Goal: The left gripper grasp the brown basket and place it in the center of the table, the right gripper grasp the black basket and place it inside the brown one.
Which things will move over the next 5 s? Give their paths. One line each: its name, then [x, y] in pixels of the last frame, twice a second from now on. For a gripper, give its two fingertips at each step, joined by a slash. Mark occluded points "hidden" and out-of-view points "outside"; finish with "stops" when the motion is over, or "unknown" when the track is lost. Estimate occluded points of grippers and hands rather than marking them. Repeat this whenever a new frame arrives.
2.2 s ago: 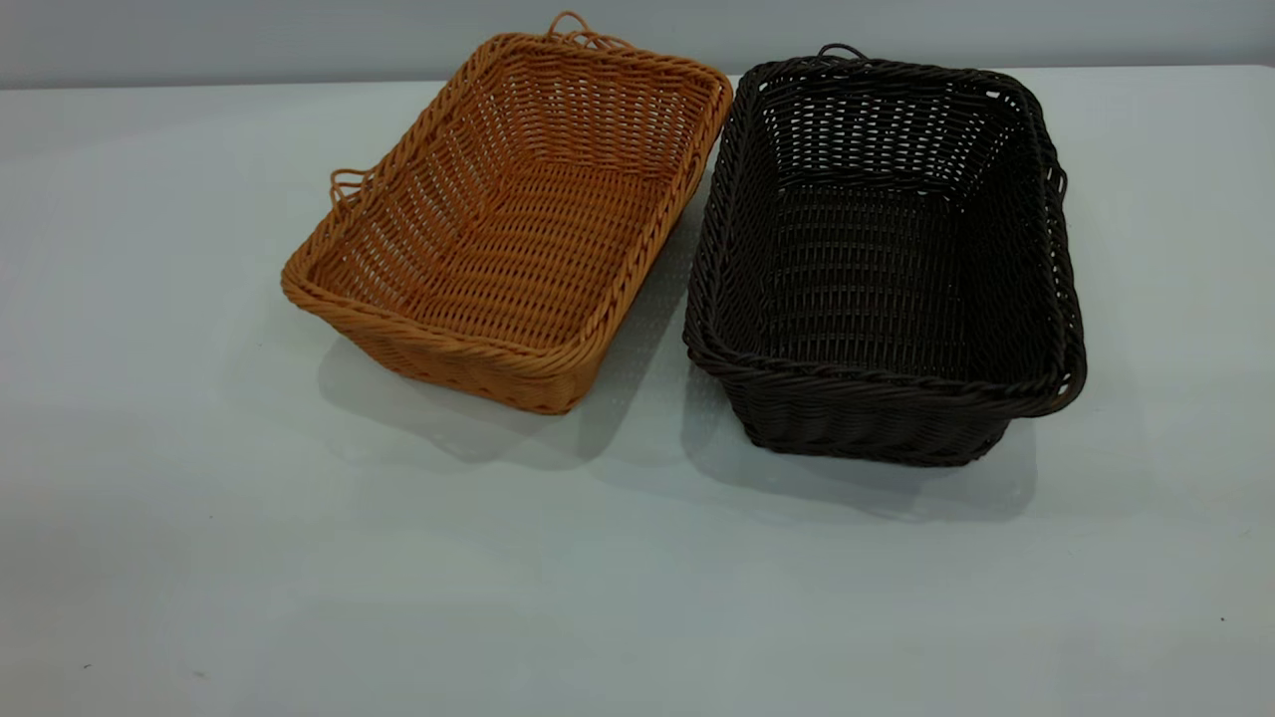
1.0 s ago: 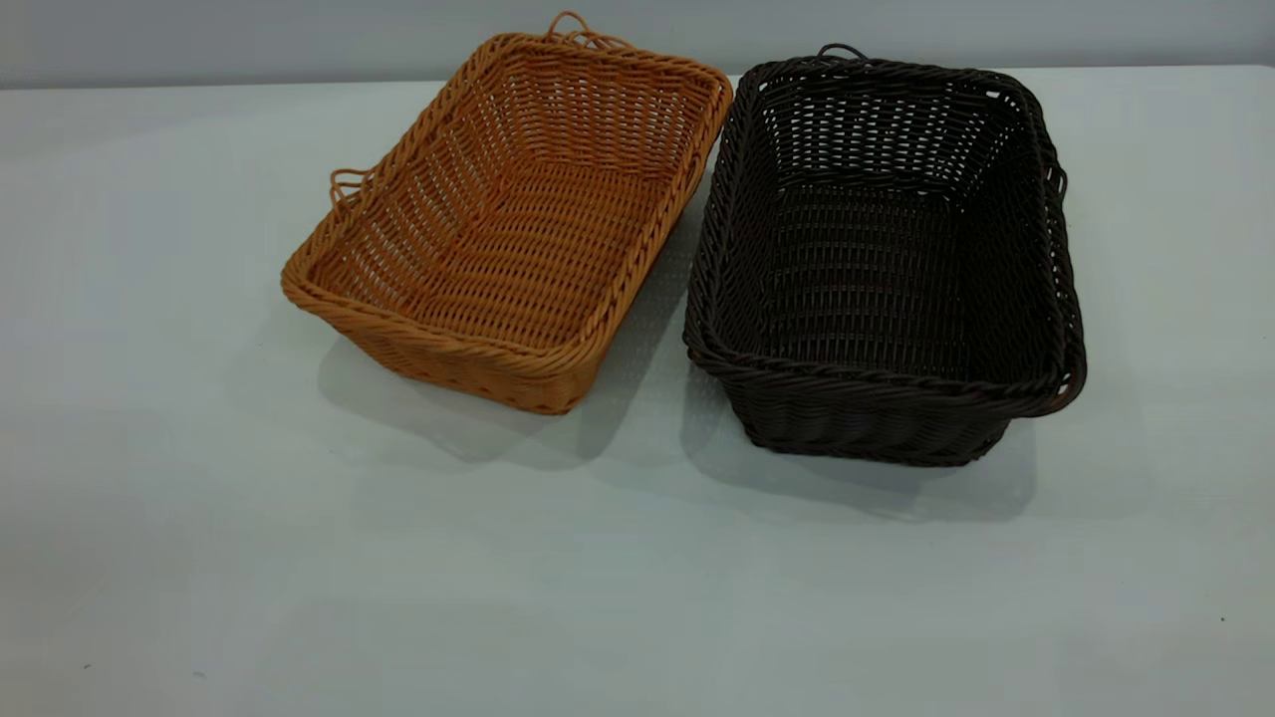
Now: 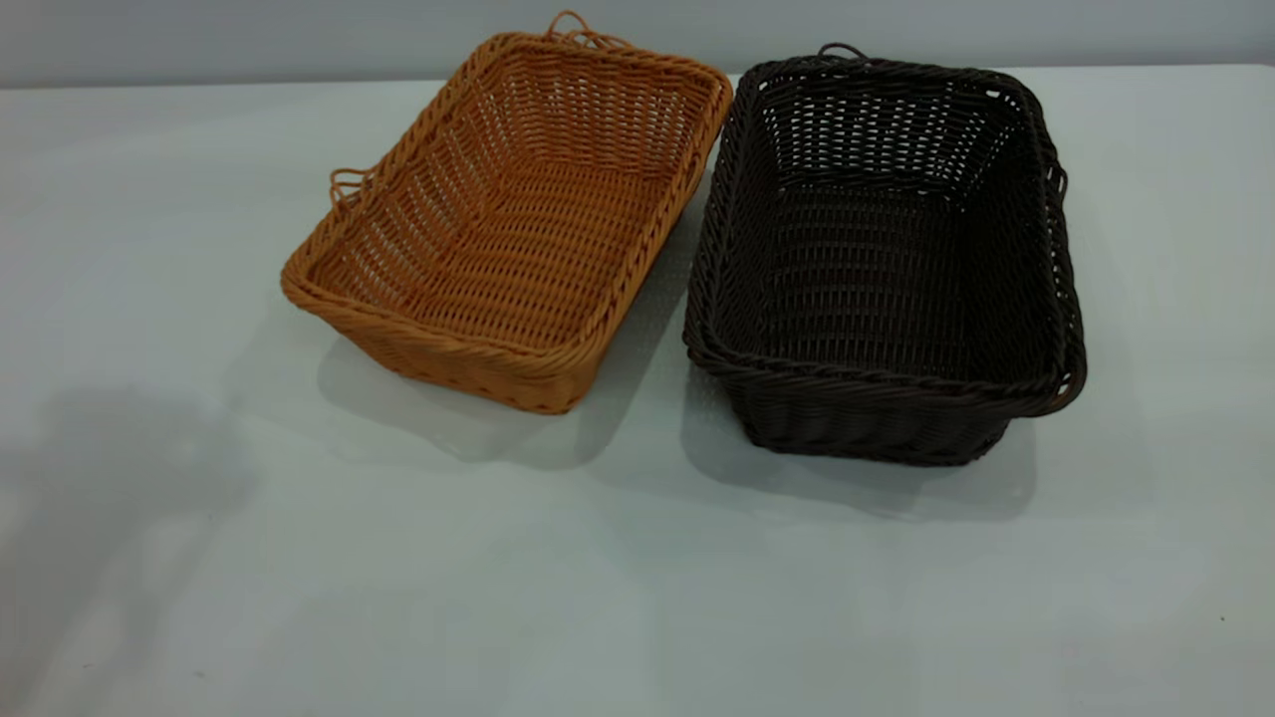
brown wicker basket: [512, 223] [512, 223] [512, 223] [512, 217] [502, 173] [452, 84] [448, 92] [423, 103] [634, 271] [655, 297] [677, 324]
black wicker basket: [883, 259] [883, 259] [883, 259] [883, 259] [883, 258] [882, 252] [829, 239] [1094, 25] [1175, 10] [1142, 17] [1109, 25]
robot's left gripper: outside outside [351, 114]/[419, 128] [411, 192]/[449, 201] [404, 101]/[413, 104] outside outside outside/[367, 0] [627, 133]/[629, 142] [717, 233]/[717, 244] [715, 164]/[726, 225]
robot's right gripper: outside outside outside [1076, 190]/[1179, 267] [829, 303]/[904, 402] [839, 357]/[903, 442] [940, 366]/[960, 389] [1263, 77]/[1271, 87] outside outside outside

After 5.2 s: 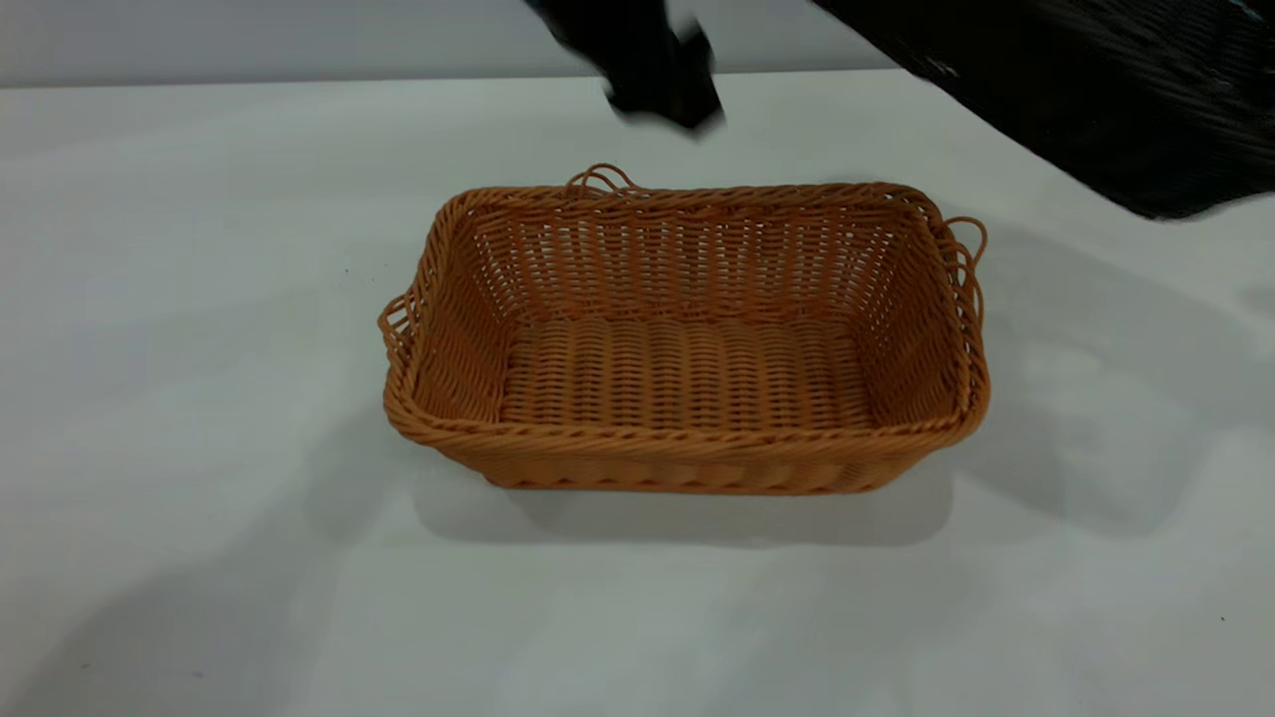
black wicker basket: [1096, 28] [817, 157] [681, 248] [654, 194] [665, 194] [680, 217] [691, 238] [696, 256] [699, 269] stops
robot's left gripper: [679, 66]/[714, 123] outside outside outside outside outside outside outside outside outside outside
robot's right gripper: outside [1093, 128]/[1104, 135] [928, 228]/[939, 234] [900, 148]/[910, 154] [926, 126]/[937, 132] [916, 163]/[926, 169] [932, 228]/[943, 234] [908, 213]/[960, 237] outside outside outside

